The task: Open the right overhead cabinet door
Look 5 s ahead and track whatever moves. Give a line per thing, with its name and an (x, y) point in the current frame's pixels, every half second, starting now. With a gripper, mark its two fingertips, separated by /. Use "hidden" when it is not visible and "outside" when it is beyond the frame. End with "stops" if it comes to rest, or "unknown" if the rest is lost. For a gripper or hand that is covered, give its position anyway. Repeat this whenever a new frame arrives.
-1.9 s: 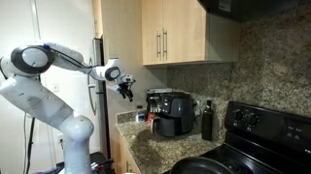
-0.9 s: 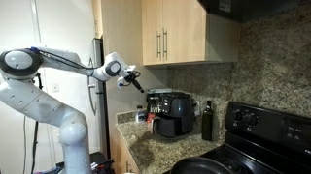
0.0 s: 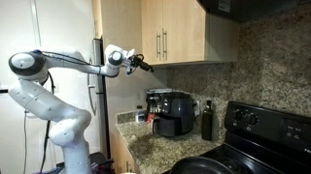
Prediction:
gripper: (153, 71)/(152, 68) (151, 52)/(151, 50) (152, 47)/(152, 45) (153, 36)/(154, 36) (155, 36)/(155, 40) (158, 36)/(156, 41) (160, 40)/(158, 43) (165, 41)/(163, 43) (164, 41)/(163, 43) stops

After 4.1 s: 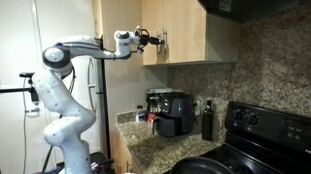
light wooden cabinet door: (184, 30) (183, 30) (182, 30) (180, 30) (177, 30) (175, 30) (173, 30) (171, 30) (170, 30) (169, 30) (167, 30)
gripper: (164, 41)/(164, 43) (166, 42)/(166, 42) (165, 41)/(165, 42) (159, 41)/(159, 41) (154, 39)/(154, 40) (151, 39)/(152, 39) (144, 35)/(144, 36) (144, 35)/(144, 36) (144, 35)/(144, 36) (140, 34)/(140, 34) (137, 31)/(137, 32)

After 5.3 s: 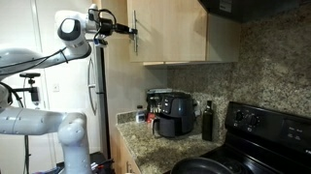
gripper: (137, 31)/(137, 31) (136, 29)/(136, 30) (136, 29)/(136, 30) (136, 28)/(135, 29) (124, 17)/(124, 18) (116, 21)/(118, 22) (94, 28)/(102, 28) (84, 25)/(84, 24) (100, 25)/(92, 25) (131, 28)/(122, 31) (148, 24)/(142, 29)

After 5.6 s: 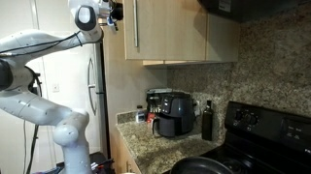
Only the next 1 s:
gripper: (146, 10)/(144, 18) outside/(146, 10) (146, 13)/(153, 21)

